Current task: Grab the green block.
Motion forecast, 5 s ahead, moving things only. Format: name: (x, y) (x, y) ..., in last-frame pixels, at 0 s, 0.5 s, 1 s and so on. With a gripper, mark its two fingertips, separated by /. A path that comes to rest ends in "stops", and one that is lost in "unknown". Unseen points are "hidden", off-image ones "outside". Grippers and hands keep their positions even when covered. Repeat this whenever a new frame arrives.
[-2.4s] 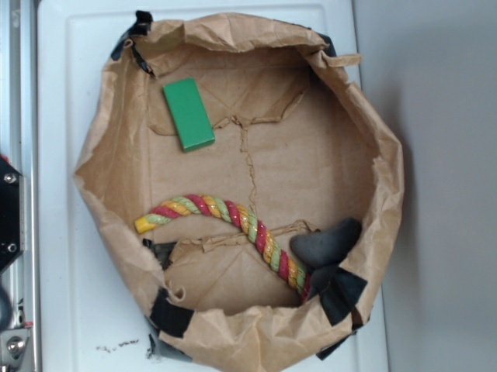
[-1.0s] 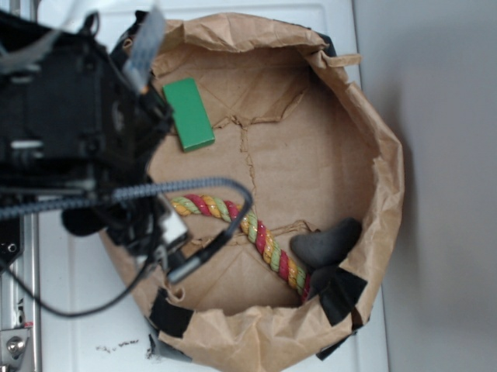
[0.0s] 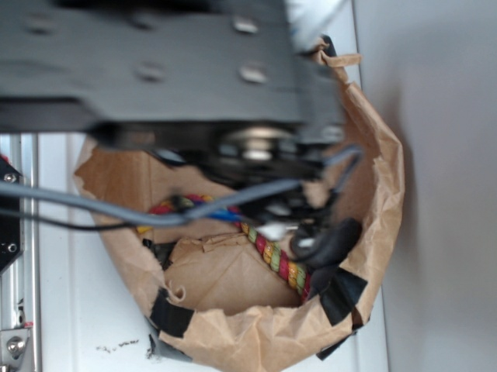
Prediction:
robot gripper: (278, 222)/(172, 152) (255, 168)/(140, 112) (242, 124)/(130, 85) (245, 128)/(136, 91) (247, 132)/(141, 98) (239, 133)/(140, 108) (264, 126)/(165, 113) (276, 122)/(175, 111) (287, 118)/(186, 109) (282, 127)/(181, 119) (289, 130)/(189, 115)

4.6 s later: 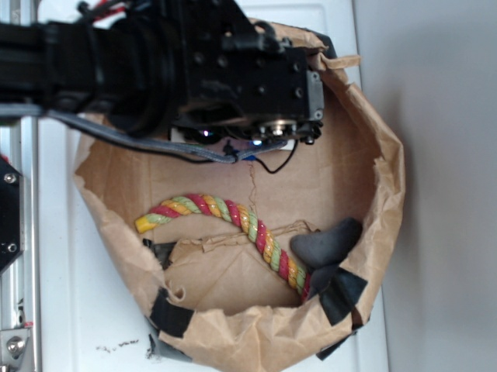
green block: (189, 115) (189, 115) hidden (189, 115) (189, 115) (189, 115) (189, 115) hidden hidden (194, 112) (199, 123)
robot gripper: (281, 129)/(180, 121) (289, 130)/(189, 114) (287, 130)/(189, 110) (261, 126)/(162, 117) (222, 124)/(115, 112) (220, 135)/(118, 119) (230, 143)/(132, 122) (247, 137)/(153, 119) (250, 133)/(158, 118) (219, 134)/(173, 123) (213, 153)/(174, 132)

